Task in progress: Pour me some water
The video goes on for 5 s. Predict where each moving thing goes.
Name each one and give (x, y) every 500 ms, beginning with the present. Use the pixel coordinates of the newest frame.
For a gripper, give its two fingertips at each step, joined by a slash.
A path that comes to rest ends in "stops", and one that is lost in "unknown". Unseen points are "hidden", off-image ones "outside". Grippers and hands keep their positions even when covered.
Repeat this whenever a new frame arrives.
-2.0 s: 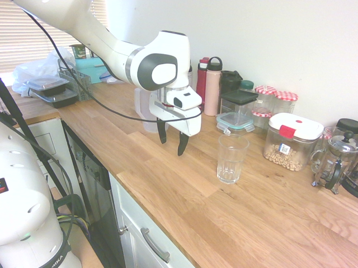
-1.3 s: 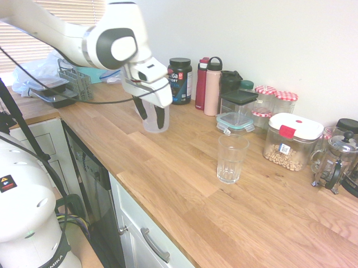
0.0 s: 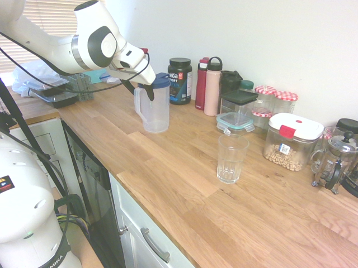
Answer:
clear pitcher with blue lid: (154, 103) (155, 103) (156, 102) (156, 101) (153, 108) (153, 132) (161, 165) (188, 181) (210, 153) (219, 149) (215, 148)
gripper: (152, 98)/(137, 94) (150, 98)/(139, 95) (147, 98)/(142, 96) (147, 97)/(145, 97) (143, 99)/(141, 98) (138, 110)/(137, 110) (144, 144)/(142, 143) (182, 165)/(179, 163) (215, 126)/(211, 125) (230, 111)/(226, 111) (225, 112)/(222, 111)

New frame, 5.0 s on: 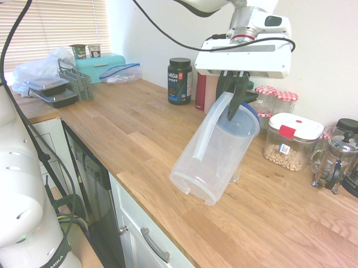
clear pitcher with blue lid: (215, 148) (214, 148) (212, 143) (212, 138) (213, 145) (207, 145) (185, 131) (165, 110) (157, 104) (162, 104) (164, 105)
gripper: (225, 112)/(222, 111) (226, 117)/(223, 117) (225, 112)/(223, 112) (211, 113)/(208, 113) (199, 149)/(196, 148) (202, 145)/(200, 144) (178, 129)/(176, 129) (153, 106)/(151, 105) (147, 101)/(146, 100) (153, 100)/(151, 99) (153, 100)/(152, 100)

